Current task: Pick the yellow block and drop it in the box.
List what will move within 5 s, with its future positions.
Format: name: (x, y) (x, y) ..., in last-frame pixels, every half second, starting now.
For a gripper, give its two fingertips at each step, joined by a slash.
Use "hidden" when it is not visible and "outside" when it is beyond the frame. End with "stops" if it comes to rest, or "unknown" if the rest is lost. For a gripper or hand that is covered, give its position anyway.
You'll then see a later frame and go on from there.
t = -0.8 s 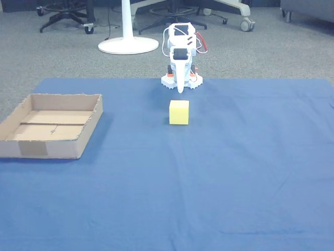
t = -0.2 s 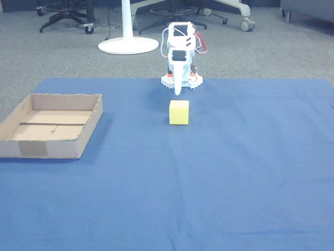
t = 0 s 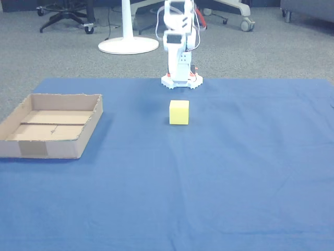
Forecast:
yellow block: (179, 112) (179, 112) (179, 112) (147, 79) (91, 44) (73, 77) (56, 109) (49, 122) stops
white robot gripper: (172, 76)/(173, 77) (176, 98)/(177, 95) (179, 111)/(180, 106) (143, 77)/(149, 76) (102, 32)/(115, 37) (135, 45)/(142, 49) (167, 58)/(169, 60) (180, 74)/(180, 75) (180, 92)/(180, 91) stops

